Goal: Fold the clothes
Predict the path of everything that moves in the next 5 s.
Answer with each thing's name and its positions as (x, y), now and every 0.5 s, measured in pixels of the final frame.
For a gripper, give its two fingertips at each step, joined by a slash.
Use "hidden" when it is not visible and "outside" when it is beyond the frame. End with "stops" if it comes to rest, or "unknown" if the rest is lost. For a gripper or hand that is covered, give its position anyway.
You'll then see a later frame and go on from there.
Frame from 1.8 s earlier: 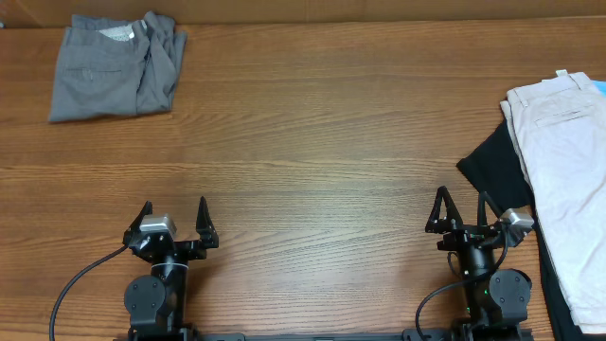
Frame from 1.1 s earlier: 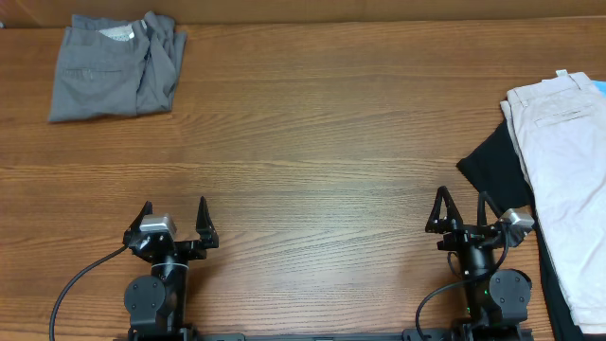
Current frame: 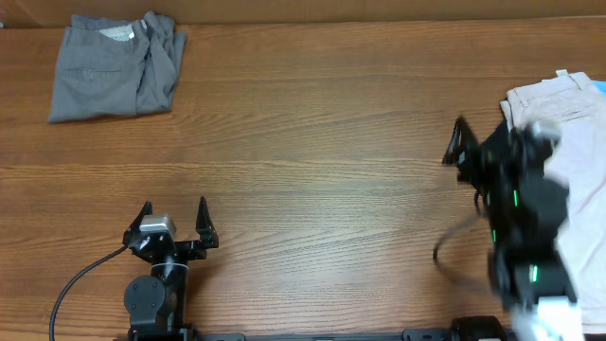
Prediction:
beige shorts: (574, 194) (574, 194) (574, 194) (574, 194) (574, 194) (574, 194) (574, 194) (574, 194) (574, 194) (573, 176) (512, 138)
robot's right gripper: (460, 115)/(514, 126) (492, 83)/(545, 87) (493, 115)/(536, 107) (508, 118)/(538, 112) (518, 116)/(528, 115) (520, 114)/(530, 113) (519, 108)/(529, 109) (514, 107)/(531, 108) (523, 108)/(526, 108) (557, 81)/(560, 81) (455, 39)/(458, 39)

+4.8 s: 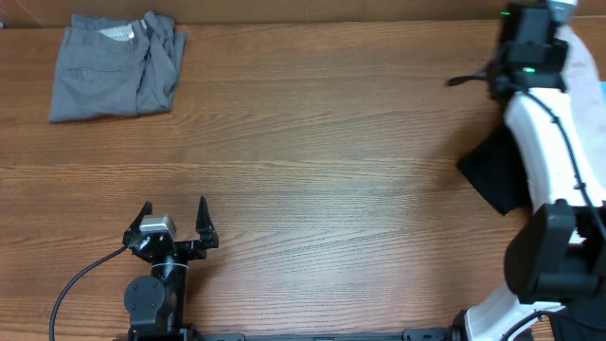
beige shorts: (571, 152) (424, 117) (317, 142) (312, 152) stops
robot's left gripper: (152, 203)/(202, 199) (152, 203)/(202, 199) (152, 203)/(202, 199) (152, 203)/(202, 199) (152, 203)/(202, 199) (152, 203)/(202, 199) (144, 187)/(199, 190) (174, 192)/(222, 200) (158, 166)/(208, 164) (133, 134)/(176, 120) (156, 165)/(184, 148)
robot's right gripper: (540, 47)/(543, 47) (322, 66)/(324, 65) (225, 121)/(239, 119) (313, 89)/(361, 93) (453, 78)/(497, 102) (466, 78)/(509, 104) stops

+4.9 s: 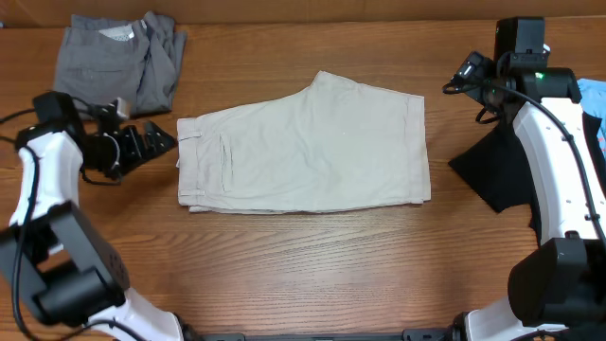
beige shorts: (312, 152) (312, 152) (312, 152) (316, 152) (304, 152) (255, 139) (262, 127) (295, 126) (306, 132) (327, 138) (349, 151)
robot's left gripper: (148, 160)/(178, 143) (165, 176)/(192, 158) (183, 161)/(208, 147) (202, 158)/(204, 156) (194, 160)/(195, 159) (140, 123)/(141, 123) (183, 84)/(184, 84) (276, 79)/(276, 79) (325, 103)/(326, 103) (347, 110)/(348, 110) (375, 133)/(378, 133)

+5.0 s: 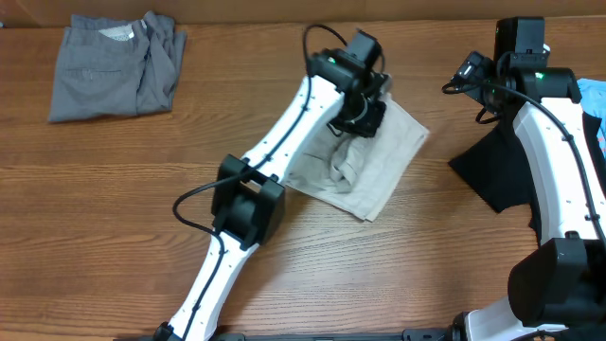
robot's left gripper: (375, 133)/(378, 133) (372, 147)/(400, 154) (350, 125)/(373, 128) (385, 159)/(406, 167) (392, 165)/(411, 172) (389, 151)/(411, 157) (283, 104)/(295, 102) (312, 146)/(312, 146) (308, 159)/(308, 159) (329, 91)/(329, 91) (333, 109)/(334, 109)

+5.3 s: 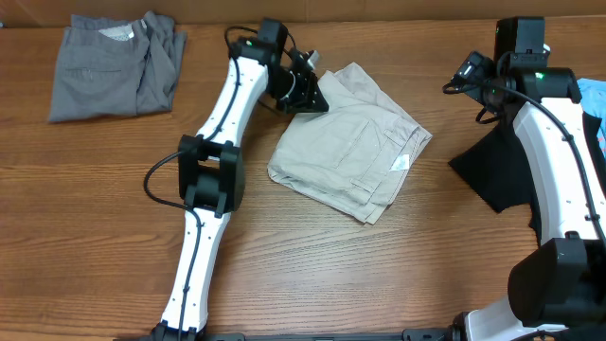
beige shorts: (348, 146) (348, 146) (351, 147) (351, 147) (351, 147) (353, 147) (308, 121) (252, 89) (194, 63) (174, 58) (156, 54)
robot's left gripper: (324, 106)/(327, 105) (298, 124)/(301, 123) (298, 167)/(300, 167) (286, 142)/(312, 139) (266, 119)/(297, 116) (299, 133)/(322, 130) (311, 136)/(311, 136) (214, 85)/(215, 85) (168, 49)/(169, 49) (148, 40)/(150, 40) (132, 26)/(133, 26)

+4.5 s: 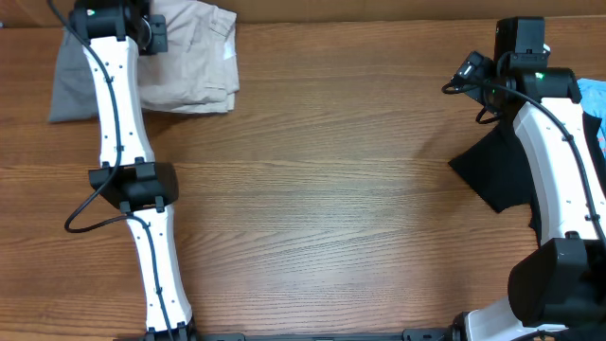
beige shorts: (174, 58) (156, 54) (140, 54) (133, 53) (128, 54) (125, 59) stops
robot's left gripper: (148, 40)/(150, 40) (132, 26)/(133, 26) (96, 49)/(97, 49) (81, 42)/(84, 41) (63, 50)/(78, 47) (48, 52)/(56, 50) (93, 60)/(93, 60) (88, 76)/(88, 76) (55, 60)/(55, 60) (79, 98)/(80, 98) (45, 36)/(46, 35)

